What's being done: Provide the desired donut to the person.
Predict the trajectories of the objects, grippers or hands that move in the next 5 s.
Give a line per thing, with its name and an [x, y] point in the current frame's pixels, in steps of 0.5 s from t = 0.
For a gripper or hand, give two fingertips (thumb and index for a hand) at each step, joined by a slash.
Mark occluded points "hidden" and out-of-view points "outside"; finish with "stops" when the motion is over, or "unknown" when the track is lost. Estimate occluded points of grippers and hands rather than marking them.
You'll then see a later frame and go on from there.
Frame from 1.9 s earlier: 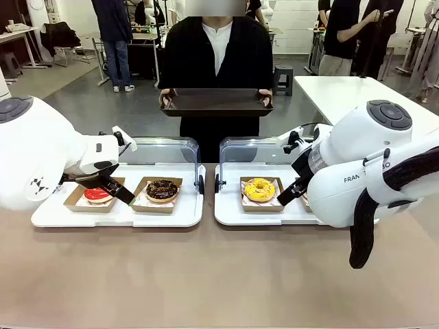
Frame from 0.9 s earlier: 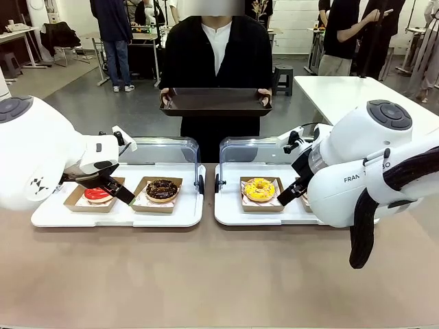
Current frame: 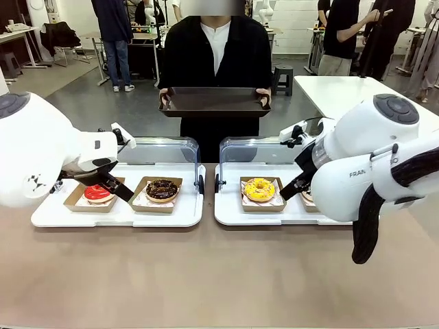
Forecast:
dark serving tray: [215, 102] [215, 102] [214, 102] [214, 102] [214, 103] [215, 103] [214, 103] [212, 102] [209, 102] [206, 103] [199, 105]
hand on the left: [168, 90]/[166, 104] [168, 90]/[165, 104] [167, 90]/[165, 104] [167, 90]/[165, 104] [167, 91]/[165, 105] [168, 91]/[165, 105] [169, 91]/[165, 104] [172, 89]/[163, 103] [170, 90]/[161, 104] [166, 89]/[158, 105] [161, 89]/[151, 105]
hand on the right: [256, 90]/[263, 106] [256, 90]/[263, 105] [255, 90]/[262, 105] [256, 90]/[262, 105] [256, 91]/[262, 106] [257, 92]/[263, 106] [257, 93]/[263, 106] [256, 92]/[261, 106] [259, 90]/[263, 109] [264, 79]/[265, 97] [257, 87]/[258, 109]
robot's left gripper: [130, 200]/[109, 185] [95, 174]/[75, 155] [69, 152]/[46, 132] [71, 156]/[49, 136] [56, 135]/[50, 123] [26, 120]/[31, 117] [4, 114]/[16, 112] [3, 120]/[12, 116] stops
robot's right gripper: [307, 182]/[283, 197] [348, 154]/[322, 170] [391, 147]/[362, 167] [386, 150]/[358, 169] [375, 138]/[368, 148] [400, 126]/[412, 128] [407, 134]/[421, 137] [414, 136]/[429, 140] [413, 133]/[427, 137] stops

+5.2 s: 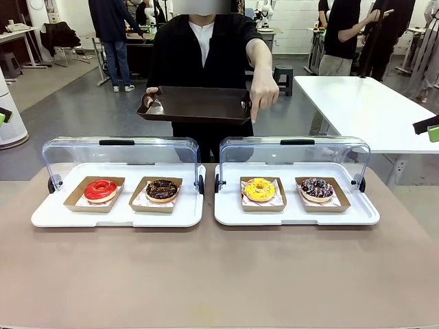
dark serving tray: [195, 106] [195, 106] [195, 106] [197, 105] [202, 105] [205, 104] stops
hand on the left: [158, 89]/[148, 106] [156, 90]/[147, 106] [156, 90]/[147, 106] [159, 90]/[150, 106] [164, 89]/[155, 105] [167, 88]/[158, 104] [169, 87]/[159, 103] stops
robot's right gripper: [415, 130]/[429, 136] [415, 130]/[429, 136] [415, 130]/[429, 136] [415, 130]/[429, 136] [415, 130]/[429, 136] [415, 130]/[429, 136] [403, 108]/[413, 116] [329, 124]/[325, 137] [293, 166]/[289, 185] [291, 170]/[287, 188] [289, 170]/[286, 189]

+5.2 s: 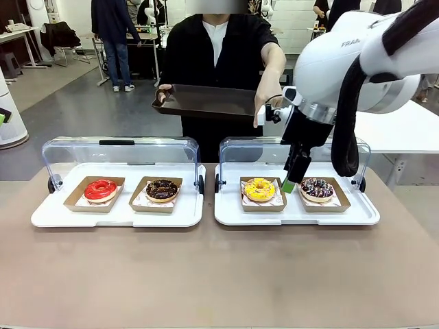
robot's right gripper: [288, 172]/[285, 191] [275, 181]/[275, 201] [275, 186]/[278, 206] [275, 190]/[280, 210] [274, 190]/[279, 210] [277, 190]/[281, 209] [277, 193]/[281, 213] [277, 194]/[281, 214] [279, 196]/[282, 215] [279, 207]/[279, 210] [279, 206]/[280, 212]

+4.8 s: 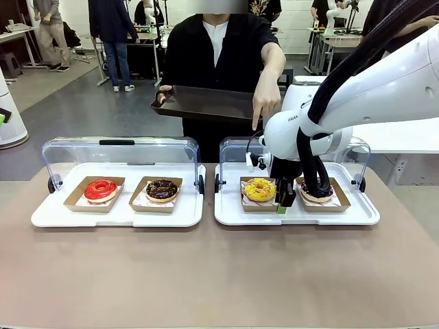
yellow donut in a cardboard box: [262, 194] [263, 192] [263, 193] [260, 191] [263, 172] [258, 134] [254, 115] [252, 110] stops
dark serving tray: [208, 104] [208, 104] [208, 104] [208, 104] [207, 105] [211, 106] [213, 109] [212, 115] [211, 119] stops
hand on the left: [172, 88]/[161, 102] [172, 88]/[161, 102] [172, 88]/[161, 102] [172, 88]/[161, 102] [171, 88]/[161, 102] [172, 90]/[162, 105] [169, 95]/[160, 110] [163, 101]/[155, 116] [159, 105]/[151, 121] stops
hand on the right: [254, 106]/[254, 130] [254, 105]/[254, 129] [254, 105]/[254, 129] [255, 104]/[255, 127] [265, 94]/[267, 108] [260, 95]/[265, 108] [262, 97]/[268, 111] [265, 100]/[271, 117] [266, 102]/[272, 122] stops
robot's right gripper: [278, 203]/[280, 213] [280, 208]/[280, 209] [280, 208]/[280, 209] [280, 200]/[280, 200] [289, 182]/[289, 182] [286, 135]/[286, 135] [275, 116]/[275, 117] stops

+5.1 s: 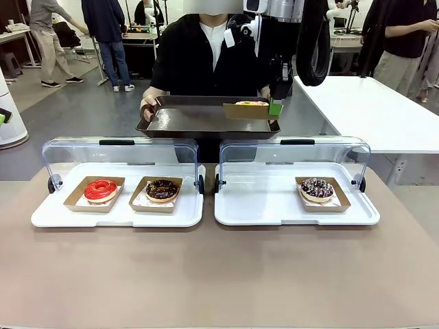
yellow donut in a cardboard box: [252, 110] [243, 104] [239, 101] [242, 106] [243, 113] [242, 114] [242, 115] [241, 116] [241, 116] [241, 114] [243, 106]
dark serving tray: [209, 118] [208, 118] [207, 118] [207, 118] [207, 118] [207, 117] [206, 117] [205, 117] [204, 118] [204, 116] [209, 109]
hand on the left: [156, 104]/[147, 120] [156, 104]/[147, 120] [155, 104]/[146, 120] [155, 104]/[146, 120] [155, 104]/[146, 120] [154, 104]/[146, 119] [153, 104]/[145, 119] [152, 104]/[144, 120] [151, 105]/[143, 120] [152, 102]/[144, 117] [160, 96]/[152, 110]
hand on the right: [264, 101]/[271, 122] [267, 101]/[271, 122] [268, 101]/[270, 122] [268, 102]/[270, 122] [268, 102]/[270, 122] [267, 102]/[270, 121] [267, 101]/[269, 120] [266, 99]/[268, 119] [266, 97]/[267, 118] [265, 95]/[267, 115] [265, 95]/[269, 110]
robot's right gripper: [274, 114]/[274, 114] [266, 107]/[266, 107] [260, 102]/[260, 102] [261, 112]/[261, 112] [262, 118]/[263, 119] [262, 115]/[265, 120] [262, 109]/[268, 118] [264, 108]/[270, 117] [281, 85]/[290, 92] [337, 88]/[352, 101] [371, 91]/[386, 104]

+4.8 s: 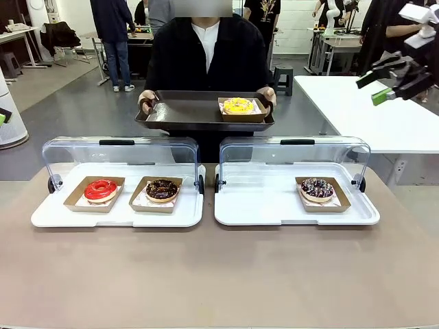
yellow donut in a cardboard box: [241, 109] [245, 105] [246, 109] [247, 107] [249, 105] [249, 104] [248, 104] [248, 105] [245, 106] [242, 107] [241, 107]
dark serving tray: [205, 111] [214, 107] [218, 110] [219, 107] [221, 105] [222, 106] [221, 106] [220, 106] [217, 107] [214, 108] [213, 109]
hand on the left: [154, 97]/[146, 112] [167, 96]/[160, 109] [172, 99]/[167, 112] [167, 90]/[163, 103] [147, 69]/[143, 79] [158, 94]/[160, 117] [158, 101]/[159, 125] [158, 104]/[157, 128] [153, 105]/[153, 129] [150, 106]/[151, 131] [150, 107]/[152, 132]
robot's left gripper: [3, 124]/[11, 120] [3, 124]/[11, 120] [3, 124]/[11, 120] [3, 124]/[11, 120] [3, 124]/[11, 120] [3, 124]/[11, 120] [3, 124]/[11, 120] [3, 124]/[11, 120] [3, 124]/[11, 120] [12, 116]/[21, 109] [53, 127]/[64, 112]
robot's right gripper: [360, 87]/[374, 101] [381, 103]/[396, 115] stops

